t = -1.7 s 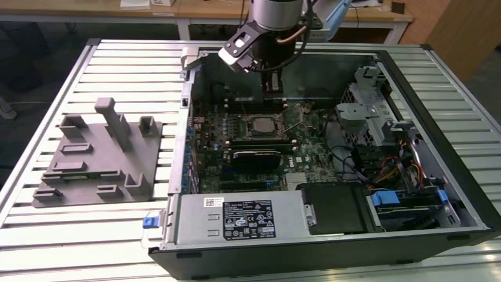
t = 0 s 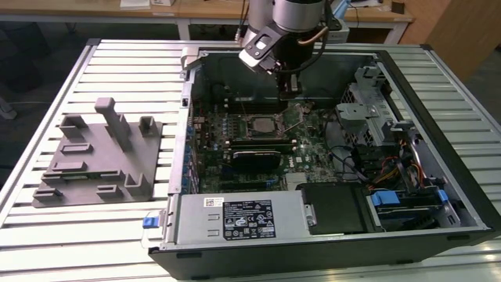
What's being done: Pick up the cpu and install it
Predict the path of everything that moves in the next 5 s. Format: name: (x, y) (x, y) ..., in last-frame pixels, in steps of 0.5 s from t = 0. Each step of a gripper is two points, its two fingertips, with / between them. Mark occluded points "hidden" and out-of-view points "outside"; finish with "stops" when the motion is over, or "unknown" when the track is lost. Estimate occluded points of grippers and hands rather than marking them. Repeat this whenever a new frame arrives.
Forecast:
gripper: (281, 110)/(281, 110) (284, 110)/(284, 110) (287, 110)/(287, 109) (290, 109)/(290, 109) (294, 109)/(294, 109) (297, 109)/(297, 109) (299, 109)/(299, 108) (301, 109)/(301, 109) (303, 109)/(303, 109) stops

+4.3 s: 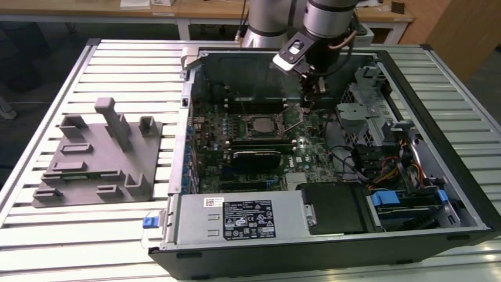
gripper: (304, 110)/(304, 109) (305, 110)/(305, 110) (307, 110)/(307, 110) (307, 111)/(307, 111) (307, 112)/(307, 112) (307, 114)/(307, 114) (306, 115)/(306, 114) (303, 115)/(303, 115) (300, 115)/(300, 115) (298, 115)/(298, 115) (295, 116)/(295, 115)

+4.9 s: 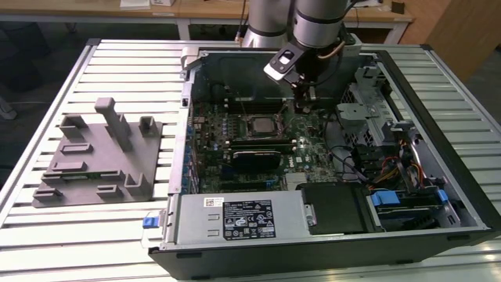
metal CPU socket lever: (289, 119) (286, 119) (284, 118) (283, 118) (282, 118) (280, 118) (279, 118) (277, 119) (274, 119) (272, 120) (270, 121)
gripper: (296, 116)/(296, 115) (293, 116)/(293, 116) (290, 116)/(290, 116) (289, 117)/(289, 117) (287, 118)/(287, 118) (286, 119)/(285, 118) (284, 119)/(284, 119) (281, 120)/(281, 120) (277, 121)/(277, 121) (275, 121)/(275, 121) (271, 121)/(271, 121)

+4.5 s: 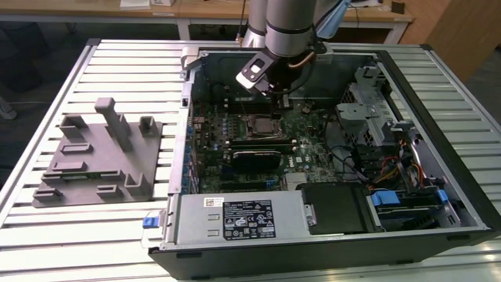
metal CPU socket lever: (272, 120) (270, 121) (268, 123) (265, 124) (263, 126) (263, 127) (262, 128) stops
gripper: (275, 121)/(275, 121) (271, 121)/(271, 121) (265, 122)/(265, 122) (261, 123)/(261, 123) (258, 124)/(258, 124) stops

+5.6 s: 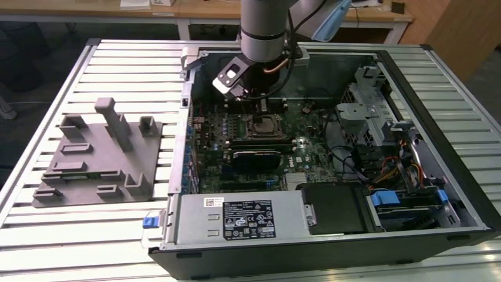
gripper: (257, 125)/(257, 125) (258, 125)/(258, 124) (261, 125)/(261, 124) (262, 125)/(262, 124) (263, 125)/(263, 124) (263, 124)/(263, 124) (263, 122)/(263, 122) (263, 120)/(263, 120) (263, 118)/(263, 117) (264, 114)/(264, 113) (265, 109)/(265, 109)

